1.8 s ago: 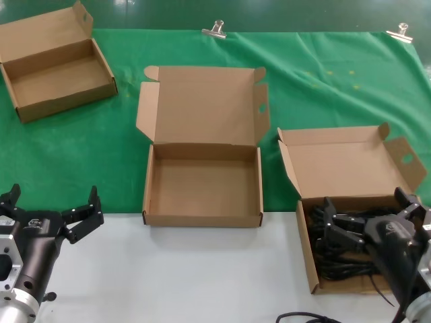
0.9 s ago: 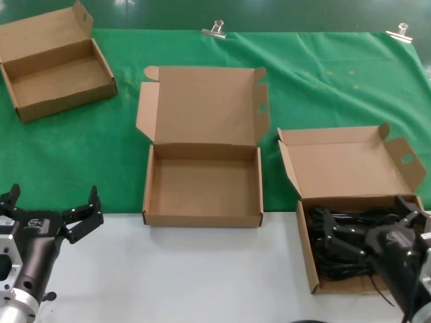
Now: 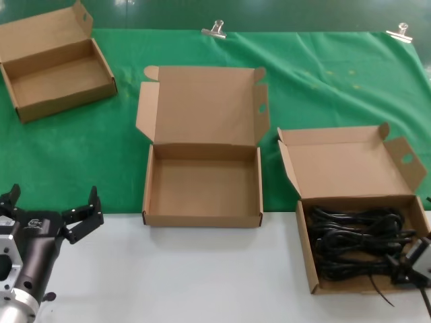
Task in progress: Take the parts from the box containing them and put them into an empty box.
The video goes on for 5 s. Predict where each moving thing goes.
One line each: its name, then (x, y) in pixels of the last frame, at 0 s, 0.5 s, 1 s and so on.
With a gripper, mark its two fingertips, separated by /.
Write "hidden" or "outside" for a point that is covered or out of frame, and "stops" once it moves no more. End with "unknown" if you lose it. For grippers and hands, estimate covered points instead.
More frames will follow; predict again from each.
bundled black power cord: (364, 242) (364, 242) (364, 242) (364, 242) (364, 242) (363, 240) (361, 235) (360, 221) (367, 218) (329, 201) (288, 187)
right gripper: (387, 256)/(428, 199) (380, 243)/(413, 183) (374, 238)/(402, 177) (369, 248)/(396, 187) (362, 254)/(388, 193) (357, 253)/(380, 197) (354, 246)/(371, 203) (355, 228)/(361, 214) (360, 227)/(365, 213) (324, 207)/(330, 193) (284, 193)/(290, 179)

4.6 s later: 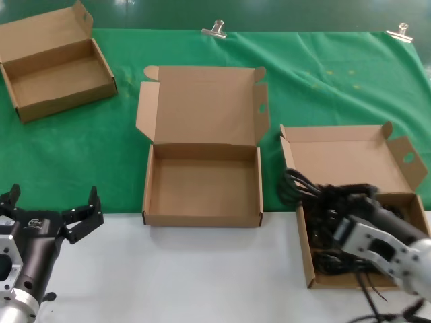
bundled black power cord: (319, 196) (280, 185) (242, 174) (210, 165) stops
right gripper: (315, 203)/(321, 188) (276, 191)/(282, 177) (238, 179)/(243, 166) (207, 171)/(214, 155) (209, 180)/(226, 149) (220, 195)/(248, 143) (215, 196)/(257, 139) (220, 188)/(270, 132) (235, 175)/(296, 134) (268, 176)/(335, 149) (310, 191)/(379, 177)

